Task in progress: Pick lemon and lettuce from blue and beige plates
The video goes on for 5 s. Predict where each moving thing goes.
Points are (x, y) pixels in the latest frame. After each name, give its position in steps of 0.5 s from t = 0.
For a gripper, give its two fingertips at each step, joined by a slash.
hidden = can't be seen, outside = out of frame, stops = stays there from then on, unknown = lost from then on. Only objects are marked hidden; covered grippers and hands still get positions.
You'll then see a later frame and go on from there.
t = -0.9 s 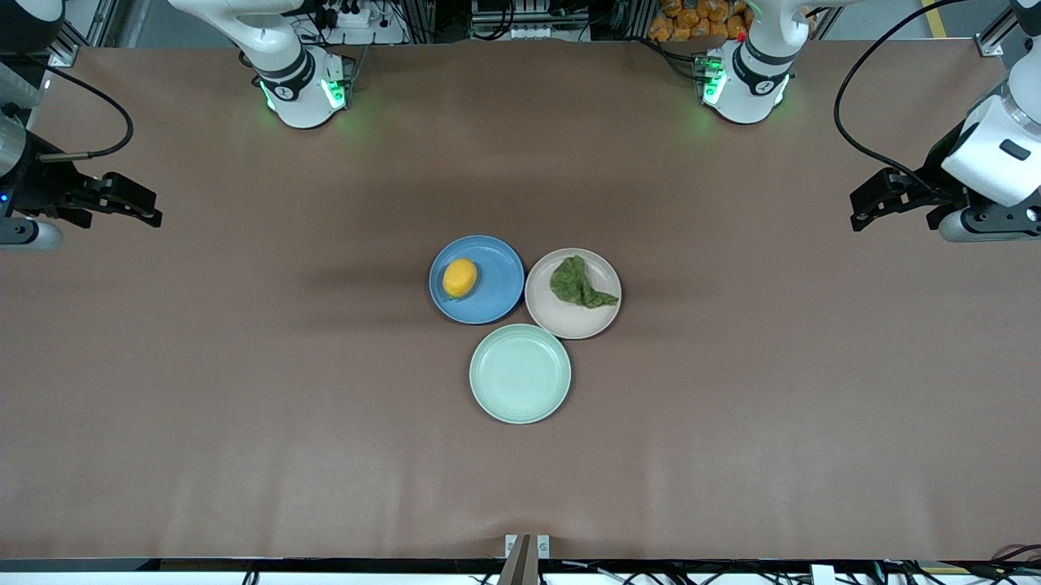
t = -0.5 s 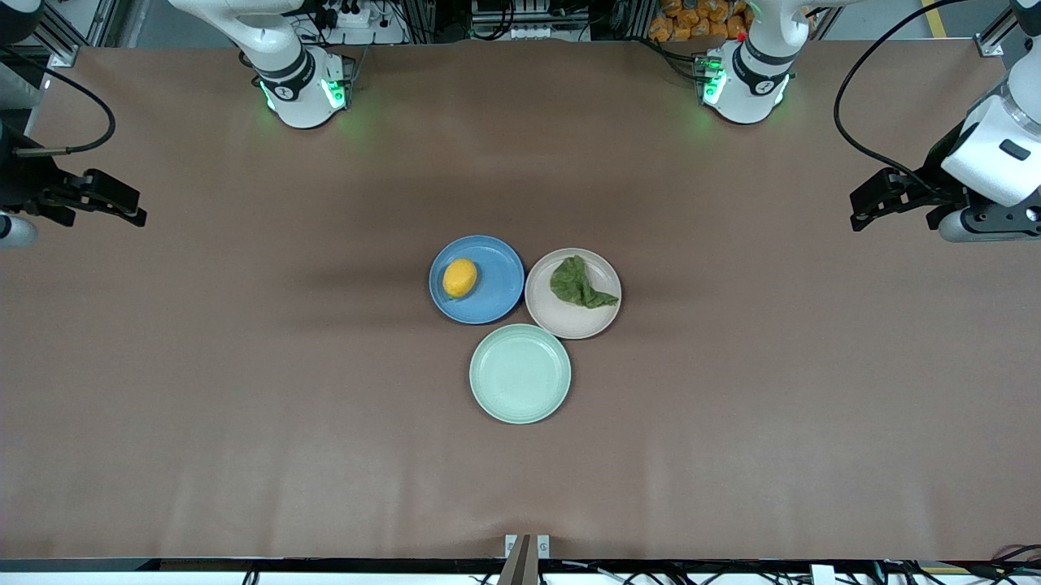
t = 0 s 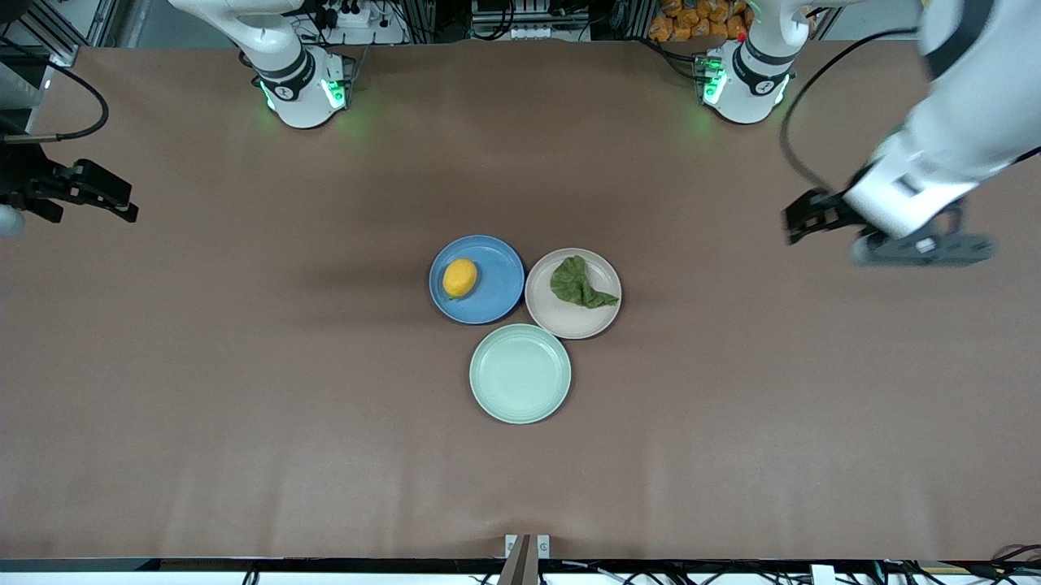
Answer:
yellow lemon: (460, 278) (460, 278) (460, 278) (460, 278) (460, 278) (460, 278) (460, 279) (457, 283) (453, 289) (417, 313) (338, 353)
green lettuce leaf: (579, 284) (579, 284) hidden hidden hidden hidden hidden (626, 294) (744, 322) (760, 332) (762, 335)
robot's left gripper: (796, 238)/(861, 239) (643, 293)/(696, 287) (570, 300)/(615, 287) (556, 306)/(596, 290) (559, 300)/(594, 284) (564, 291)/(591, 277) (575, 286)/(577, 284) (628, 308)/(629, 308) (749, 329)/(750, 328) (764, 336)/(768, 335) (760, 347)/(798, 334)
robot's right gripper: (66, 216)/(134, 216) (112, 263)/(176, 259) (267, 339)/(322, 336) (358, 316)/(408, 320) (421, 277)/(465, 284) (443, 257)/(483, 266) (435, 260)/(475, 271) (441, 268)/(471, 279) (450, 274)/(476, 286) (412, 296)/(440, 309) (321, 339)/(351, 346)

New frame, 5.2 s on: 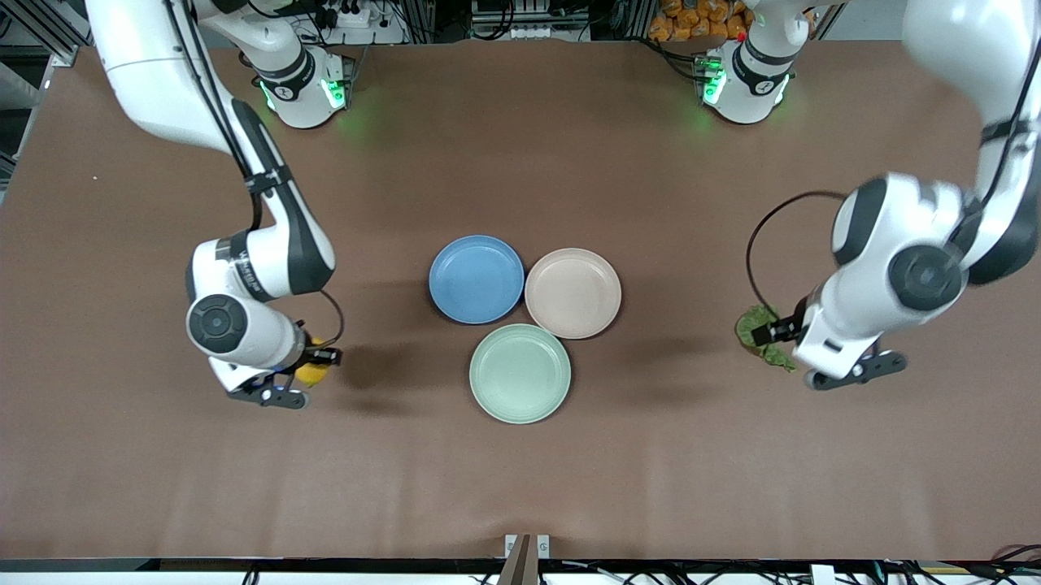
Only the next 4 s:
yellow lemon: (309, 367) (268, 394) (283, 400) stops
robot's left gripper: (766, 339)/(816, 325) (811, 273)/(879, 263) (844, 232)/(915, 220) (890, 211)/(962, 202) stops
robot's right gripper: (298, 355)/(329, 360) (241, 389)/(272, 388) (229, 392)/(276, 389) (207, 372)/(256, 364) (194, 310)/(246, 302) (145, 285)/(203, 280) (69, 244)/(136, 240) (49, 219)/(118, 215) (37, 218)/(107, 215)

